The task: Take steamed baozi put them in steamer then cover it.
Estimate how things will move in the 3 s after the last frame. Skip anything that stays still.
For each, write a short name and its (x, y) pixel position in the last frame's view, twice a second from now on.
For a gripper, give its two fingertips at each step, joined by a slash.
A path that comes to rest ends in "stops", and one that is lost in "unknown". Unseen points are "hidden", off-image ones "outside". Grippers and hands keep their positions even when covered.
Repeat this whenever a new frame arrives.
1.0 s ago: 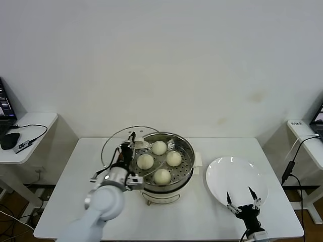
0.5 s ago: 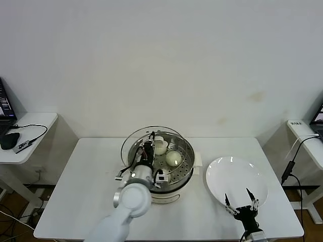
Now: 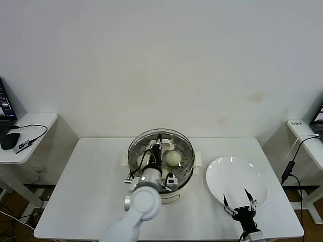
robot's left gripper: (161, 134)/(161, 136) (162, 138)/(162, 139) (162, 138)/(162, 141) (157, 137)/(159, 148) (139, 150)/(151, 165) (93, 177)/(116, 182) (76, 193)/(100, 193)
robot's right gripper: (245, 188)/(225, 193) (244, 189)/(224, 194) (243, 190)/(224, 195) (244, 190)/(224, 195) (246, 190)/(226, 195) (244, 193)/(224, 198) (240, 196)/(220, 201)

